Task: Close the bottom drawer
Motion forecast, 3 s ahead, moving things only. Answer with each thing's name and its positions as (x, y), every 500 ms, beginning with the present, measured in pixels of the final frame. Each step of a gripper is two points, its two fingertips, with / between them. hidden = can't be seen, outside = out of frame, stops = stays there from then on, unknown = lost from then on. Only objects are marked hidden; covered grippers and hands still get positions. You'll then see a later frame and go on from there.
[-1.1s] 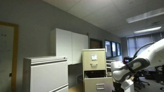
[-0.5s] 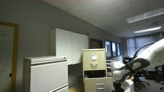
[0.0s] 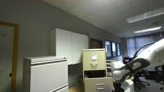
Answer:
gripper: outside outside outside outside (95, 87)/(95, 87) (93, 81)/(93, 82) (94, 82)/(94, 82)

